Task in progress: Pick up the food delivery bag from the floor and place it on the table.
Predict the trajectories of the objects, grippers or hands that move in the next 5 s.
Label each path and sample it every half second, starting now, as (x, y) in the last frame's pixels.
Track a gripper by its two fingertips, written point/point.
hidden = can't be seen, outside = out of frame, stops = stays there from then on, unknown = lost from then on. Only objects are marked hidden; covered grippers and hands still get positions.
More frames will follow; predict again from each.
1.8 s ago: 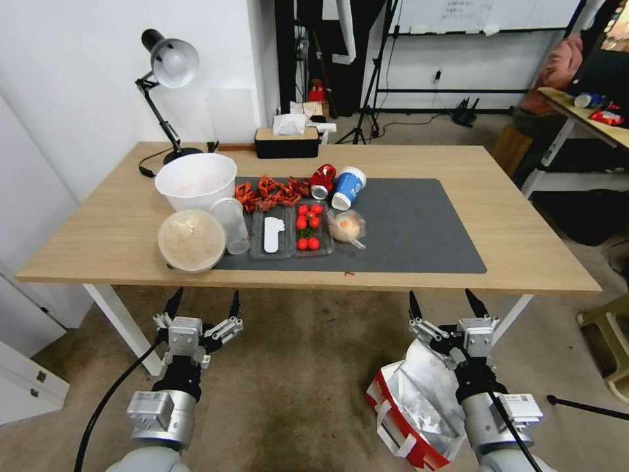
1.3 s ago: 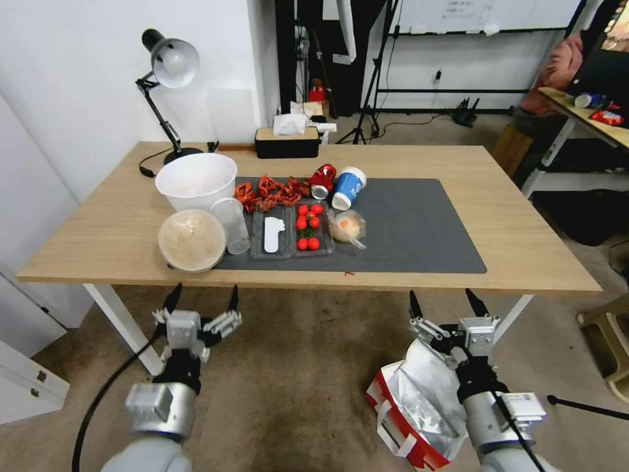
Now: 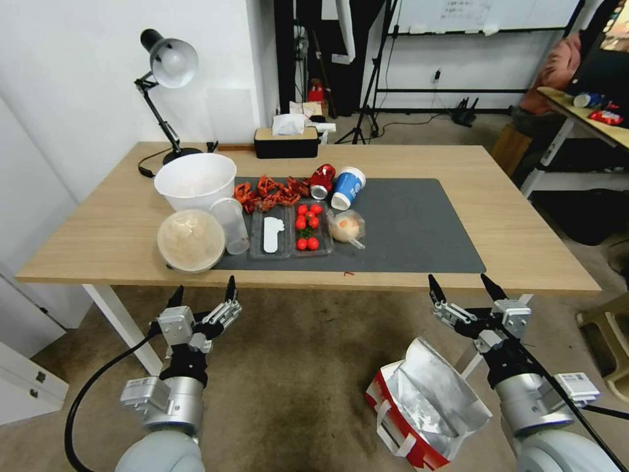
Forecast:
red and white food delivery bag: (426, 404) (427, 403) (429, 402) (430, 401) (431, 399) (432, 398) (433, 397) (435, 395) (437, 392) (440, 390) (444, 388)
robot's left gripper: (184, 287)/(233, 277) (184, 293)/(231, 282) (185, 295)/(232, 284) (185, 297)/(232, 286) (188, 298)/(235, 288) (190, 300)/(238, 290) (192, 303)/(239, 293) (192, 303)/(239, 293) (191, 303)/(239, 294) stops
robot's right gripper: (482, 276)/(431, 276) (481, 279)/(431, 279) (478, 283)/(429, 283) (476, 284)/(427, 283) (476, 287)/(427, 286) (473, 289)/(424, 289) (471, 291)/(423, 291) (470, 292)/(422, 292) stops

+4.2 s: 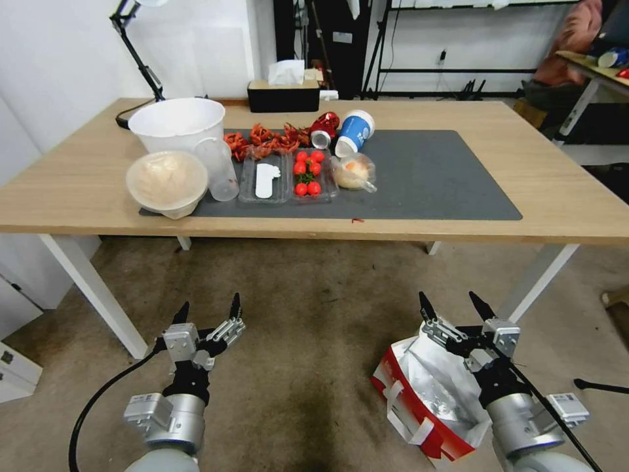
red and white food delivery bag: (438, 391) (442, 389) (445, 387) (448, 385) (450, 382) (453, 380) (457, 377) (460, 374) (463, 371) (466, 368) (468, 366)

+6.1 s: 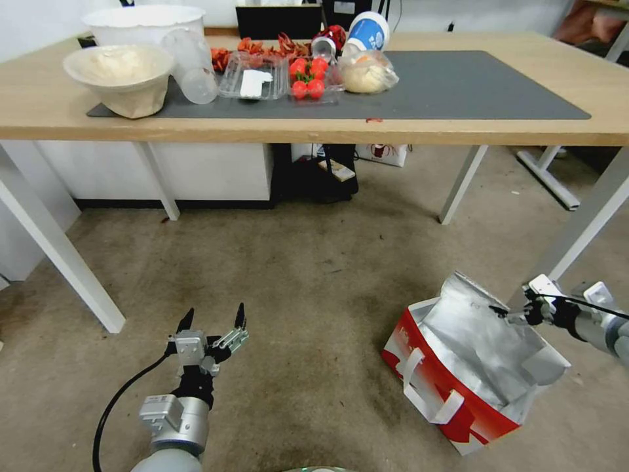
red and white food delivery bag: (468, 366) (468, 366) (468, 366) (466, 366) (466, 367) (457, 369) (457, 388) (435, 383) (434, 388) (433, 394) (429, 397)
robot's left gripper: (195, 308)/(243, 303) (195, 309)/(243, 304) (195, 312)/(241, 306) (196, 313)/(243, 306) (195, 312)/(242, 306) (193, 311)/(240, 304) (190, 304)/(238, 299) (187, 301)/(235, 294) stops
robot's right gripper: (524, 285)/(490, 308) (518, 302)/(486, 321) (504, 310)/(473, 329) (492, 314)/(473, 325) (487, 319)/(484, 321) (475, 315)/(475, 315) (443, 303)/(443, 304) (428, 285)/(428, 285) (425, 292)/(425, 293) (423, 299)/(423, 299) (420, 303)/(420, 303)

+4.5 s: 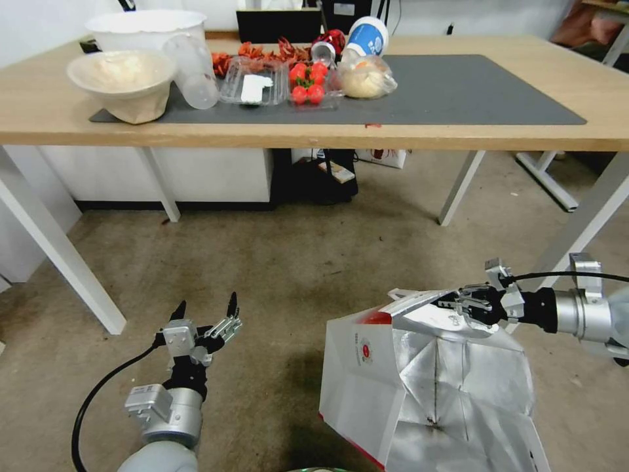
red and white food delivery bag: (433, 394) (429, 397) (428, 399) (426, 401) (426, 402) (426, 403) (426, 403) stops
robot's right gripper: (423, 299)/(423, 299) (420, 303)/(420, 303) (417, 308)/(417, 308) (416, 308)/(416, 308) (416, 307)/(416, 307) (416, 308)/(416, 308) (416, 309)/(416, 309) (415, 310)/(415, 310) stops

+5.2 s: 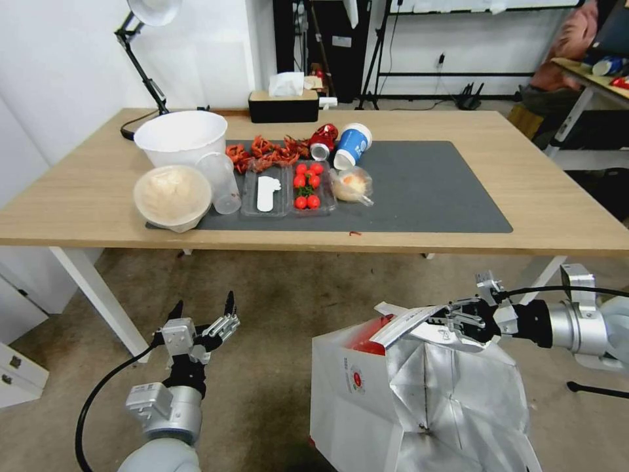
red and white food delivery bag: (424, 408) (423, 409) (423, 409) (423, 409) (424, 409) (424, 409) (422, 409) (421, 410) (420, 412) (405, 393) (391, 374)
robot's left gripper: (184, 301)/(232, 292) (184, 301)/(232, 292) (185, 301)/(233, 292) (185, 301)/(233, 292) (184, 300)/(232, 291) (185, 300)/(233, 290) (184, 299)/(232, 290) (183, 300)/(231, 291) (182, 301)/(231, 292) (177, 301)/(226, 291) (168, 301)/(219, 290)
robot's right gripper: (412, 314)/(412, 315) (411, 315)/(411, 315) (411, 317)/(411, 317) (411, 317)/(411, 317) (411, 317)/(411, 317) (411, 316)/(411, 316) (411, 316)/(411, 316) (410, 317)/(410, 317) (409, 319)/(409, 319) (410, 275)/(410, 275) (396, 264)/(396, 264)

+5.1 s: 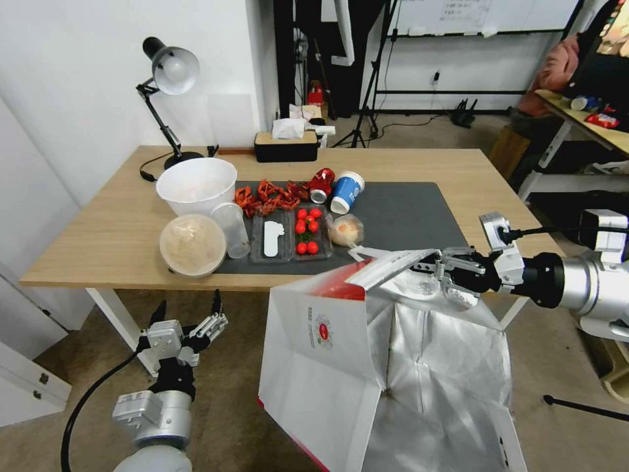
red and white food delivery bag: (388, 371) (381, 370) (380, 334) (411, 230) (461, 158) (487, 146) (495, 160) (489, 170) (481, 171) (481, 174) (482, 177)
robot's right gripper: (394, 261)/(394, 261) (380, 256)/(380, 256) (399, 204)/(399, 204) (454, 111)/(454, 111) (534, 48)/(534, 48) (585, 66)/(585, 65) (583, 88)/(583, 88) (568, 114)/(568, 114) (555, 138)/(555, 138) (565, 146)/(565, 146) (557, 161)/(557, 160)

